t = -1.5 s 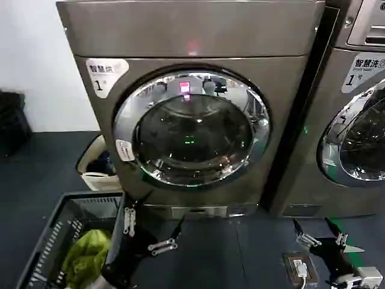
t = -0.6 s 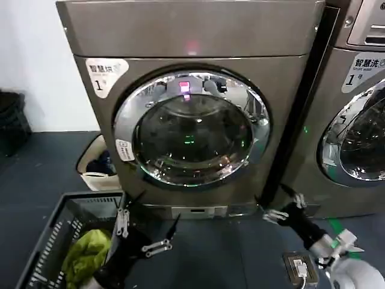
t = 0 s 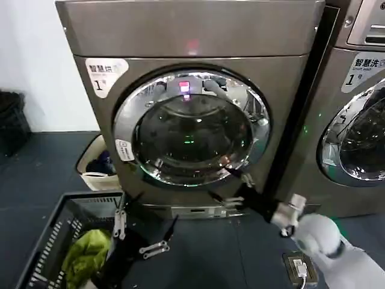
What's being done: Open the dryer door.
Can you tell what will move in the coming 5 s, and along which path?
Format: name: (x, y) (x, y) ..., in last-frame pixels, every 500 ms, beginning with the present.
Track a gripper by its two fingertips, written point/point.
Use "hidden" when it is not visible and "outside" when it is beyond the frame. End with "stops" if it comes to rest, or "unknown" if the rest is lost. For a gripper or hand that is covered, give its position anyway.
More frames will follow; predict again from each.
round chrome-rimmed glass dryer door: (192, 129) (192, 129) (192, 129) (192, 129) (192, 129) (191, 132) (190, 139) (189, 146) (195, 164) (213, 185) (245, 195)
left gripper: (144, 192)/(178, 214) (140, 193)/(176, 216) (135, 193)/(173, 217) (131, 194)/(171, 219) (115, 197)/(152, 219) (96, 195)/(131, 214) (72, 183)/(106, 200) (48, 172)/(81, 186) (65, 166)/(93, 185) (105, 174)/(126, 198) (149, 180)/(167, 212)
right gripper: (208, 191)/(223, 167) (182, 185)/(198, 161) (156, 179)/(173, 155) (131, 173)/(147, 149) (119, 174)/(136, 145) (114, 183)/(131, 149) (119, 204)/(133, 164) (123, 225)/(135, 179) (152, 269)/(153, 211) (215, 288)/(183, 253) (255, 288)/(235, 268)

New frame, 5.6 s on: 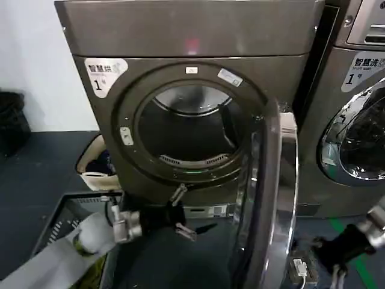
round chrome-rimmed glass dryer door: (267, 200) (281, 201) (313, 200) (328, 195) (340, 187) (346, 176) (346, 161) (346, 157) (348, 161) (350, 170) (348, 170)
left gripper: (206, 184)/(218, 224) (239, 184)/(250, 226) (265, 182)/(276, 227) (295, 180)/(309, 226) (325, 174)/(341, 218) (337, 163)/(353, 203) (327, 154)/(345, 186) (330, 152)/(349, 186) (344, 158)/(365, 197) (271, 179)/(290, 219) (183, 191)/(200, 219)
right gripper: (313, 286)/(291, 242) (337, 232)/(332, 200) outside outside outside outside outside outside outside outside outside

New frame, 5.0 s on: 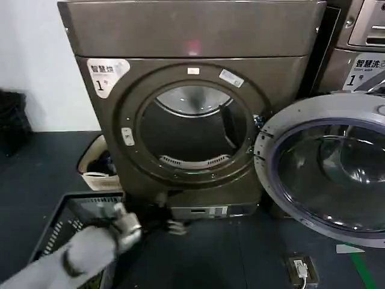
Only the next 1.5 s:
left gripper: (183, 191)/(200, 219) (131, 208)/(146, 226) (107, 221)/(119, 237) (95, 228)/(108, 244)

